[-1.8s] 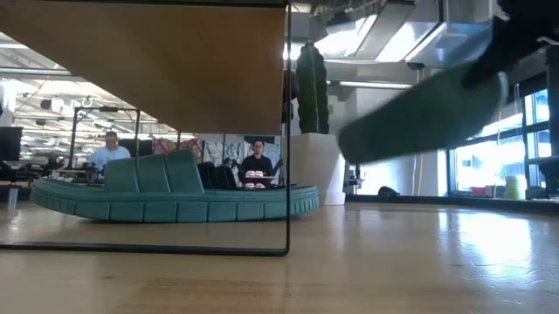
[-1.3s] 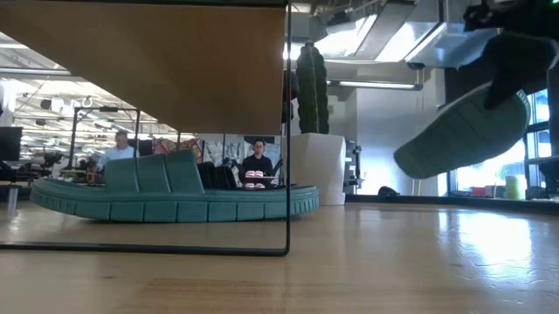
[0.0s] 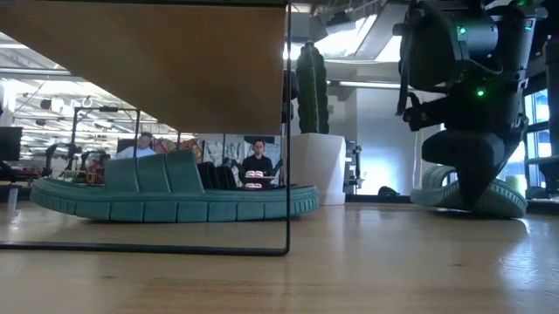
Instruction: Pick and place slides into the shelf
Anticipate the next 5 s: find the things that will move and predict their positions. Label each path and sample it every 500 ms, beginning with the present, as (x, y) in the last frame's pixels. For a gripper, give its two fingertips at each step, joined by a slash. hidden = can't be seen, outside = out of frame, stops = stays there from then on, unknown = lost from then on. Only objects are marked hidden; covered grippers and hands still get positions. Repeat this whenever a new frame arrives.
robot's right gripper: (471, 205)/(477, 199) (472, 210)/(482, 200) (482, 205)/(497, 191) (448, 142)/(447, 140) (392, 99)/(391, 111) (414, 112)/(410, 124) (421, 137)/(413, 151) (467, 169)/(457, 188) (477, 181)/(475, 202) (469, 183)/(471, 203) (454, 185)/(458, 203)

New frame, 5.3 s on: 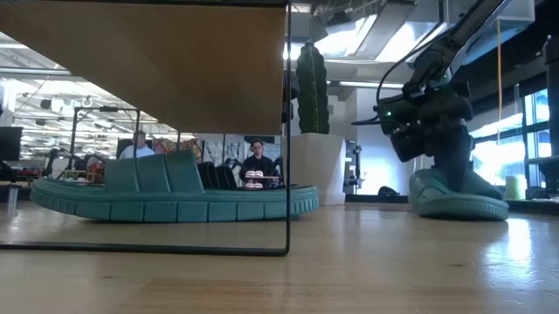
green slide sandal: (456, 196) (450, 143) (444, 90) (411, 106) (345, 169) (326, 192) (320, 201) stops
robot's right gripper: (456, 191)/(457, 200) (434, 157)/(434, 159) (419, 83)/(420, 85) (365, 92)/(367, 94) (294, 139)/(296, 142) (267, 160)/(269, 164) (261, 150)/(274, 172) (255, 127)/(274, 165) (275, 131)/(296, 167) (368, 125)/(389, 148) (526, 161)/(526, 167)

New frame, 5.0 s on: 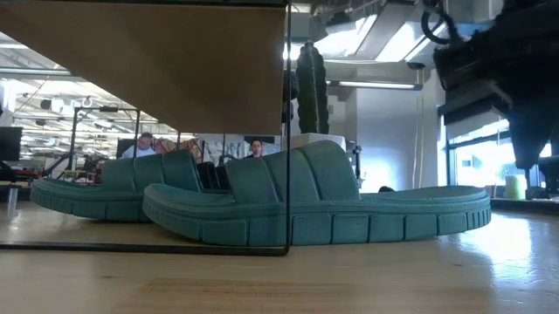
green slide sandal: (316, 204) (316, 204) (316, 204) (316, 204) (316, 204) (316, 204) (316, 204) (304, 204) (268, 203) (221, 201) (188, 196)
robot's left gripper: (145, 39)/(146, 43) (124, 55)/(118, 57) (92, 93)/(83, 94) (51, 146)/(29, 139) (41, 184)/(14, 174) (60, 196)/(35, 192) (74, 209)/(56, 209) (74, 211)/(55, 211) (75, 210)/(57, 210) (79, 207)/(62, 208) (80, 207)/(63, 208)
robot's right gripper: (526, 161)/(526, 167) (509, 210)/(495, 204) (475, 203)/(466, 195) (461, 199)/(452, 192) (461, 199)/(452, 191) (462, 199)/(454, 191) (464, 200)/(454, 191) (468, 202)/(450, 197) (444, 190)/(426, 188) (413, 238)/(398, 232) (369, 204)/(357, 205)

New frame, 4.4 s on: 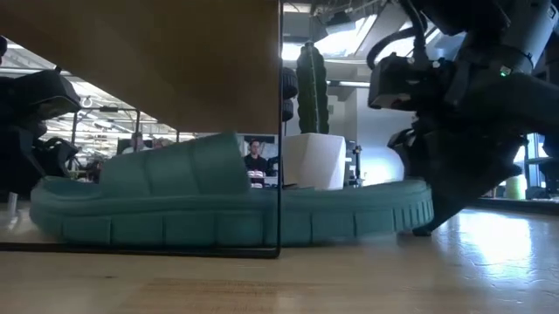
green slide sandal: (227, 202) (194, 197) (162, 192) (158, 195) (154, 197) (150, 200) stops
robot's left gripper: (79, 208)/(62, 208) (80, 207)/(63, 208) (80, 207)/(63, 208) (83, 208)/(68, 209) (74, 214)/(60, 213) (79, 183)/(67, 173) (120, 128)/(119, 121) (142, 103)/(142, 98) (142, 91)/(141, 86) (140, 93)/(141, 88) (141, 111)/(143, 107)
robot's right gripper: (418, 237)/(403, 230) (379, 214)/(366, 212) (363, 208)/(351, 209) (352, 215)/(341, 217) (391, 202)/(379, 206) (360, 133)/(351, 139) (363, 105)/(356, 112) (383, 101)/(377, 107) (402, 100)/(397, 107) (401, 102)/(397, 107) (403, 106)/(401, 111)

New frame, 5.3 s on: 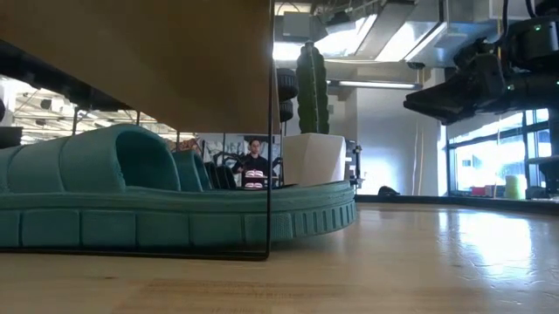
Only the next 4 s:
robot's right gripper: (405, 99)/(402, 105) (406, 102)/(403, 108) (406, 106)/(403, 110) (409, 91)/(408, 96) (421, 84)/(421, 90) (424, 83)/(425, 90) (423, 97)/(426, 103) stops

